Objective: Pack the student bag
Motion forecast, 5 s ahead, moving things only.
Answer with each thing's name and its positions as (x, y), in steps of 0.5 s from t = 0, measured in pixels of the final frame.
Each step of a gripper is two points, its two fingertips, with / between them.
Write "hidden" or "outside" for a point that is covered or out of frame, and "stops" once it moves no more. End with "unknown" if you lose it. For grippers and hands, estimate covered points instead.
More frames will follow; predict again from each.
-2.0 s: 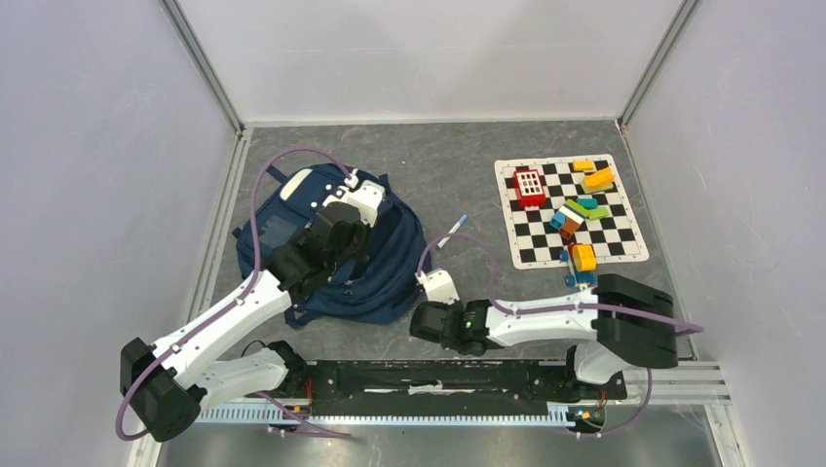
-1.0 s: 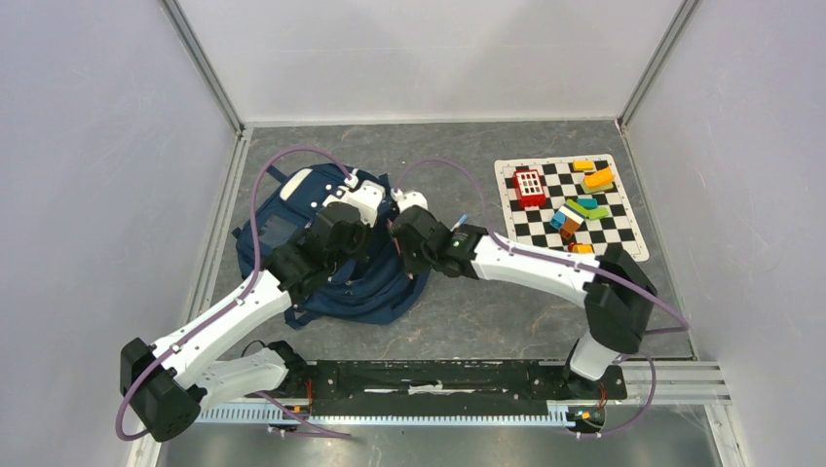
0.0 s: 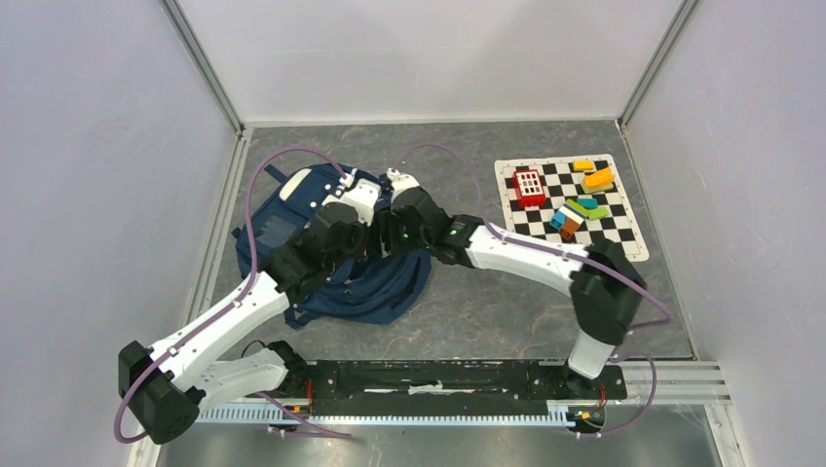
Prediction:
white marker with blue cap: hidden hidden (452, 232) (452, 232) hidden (455, 235) (459, 247) (441, 257) (405, 248) hidden hidden
robot's right gripper: (375, 244)/(390, 239) (440, 237)/(463, 231) (445, 242)/(468, 236) (435, 235)/(458, 230) (455, 245)/(471, 242) (460, 238)/(463, 237) (475, 273)/(477, 272) (453, 263)/(455, 262) (406, 256)/(408, 255) (376, 230)/(377, 230) (377, 230)/(392, 227)

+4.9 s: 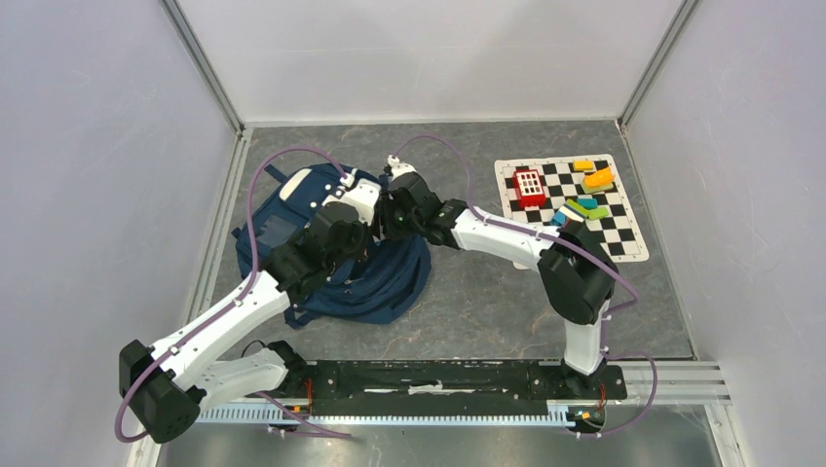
robot's left gripper: (366, 231)/(366, 231) (361, 224)/(395, 239) (334, 257)/(364, 250) (329, 276)/(352, 260) (319, 290)/(343, 271) (317, 291)/(338, 275) (324, 292)/(340, 280) (326, 292)/(336, 285) (329, 289)/(334, 285) stops
robot's right gripper: (375, 229)/(387, 227) (429, 247)/(453, 240) (387, 288)/(400, 267) (361, 292)/(370, 276) (363, 294)/(370, 281) (373, 299)/(384, 284) (363, 296)/(372, 282) (362, 298)/(368, 287) (361, 299)/(361, 299) (365, 299)/(365, 299) (358, 302)/(361, 297)

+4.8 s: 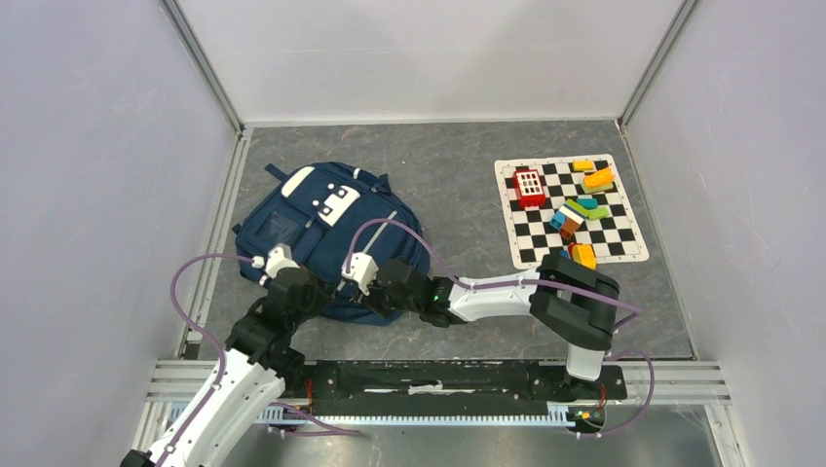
navy blue backpack: (333, 244) (333, 244) (333, 243) (334, 241) (338, 241) (341, 241) (345, 241) (350, 247) (348, 256) (343, 262) (342, 264)
robot's left gripper: (333, 286)/(333, 286) (333, 286)/(333, 286) (333, 284)/(333, 284) (332, 281)/(332, 281) (342, 240)/(367, 242) (382, 244)/(402, 260) (406, 252)/(406, 252) (408, 265)/(408, 265) (403, 276)/(403, 276) (390, 274)/(416, 298) (349, 242)/(384, 250)
robot's right gripper: (359, 301)/(362, 296) (360, 298)/(360, 298) (396, 273)/(396, 273) (416, 237)/(416, 237) (417, 238)/(417, 238) (420, 239)/(420, 239) (429, 236)/(429, 236) (437, 232)/(437, 232) (422, 226)/(422, 226) (413, 232)/(429, 209) (476, 220)/(507, 203)

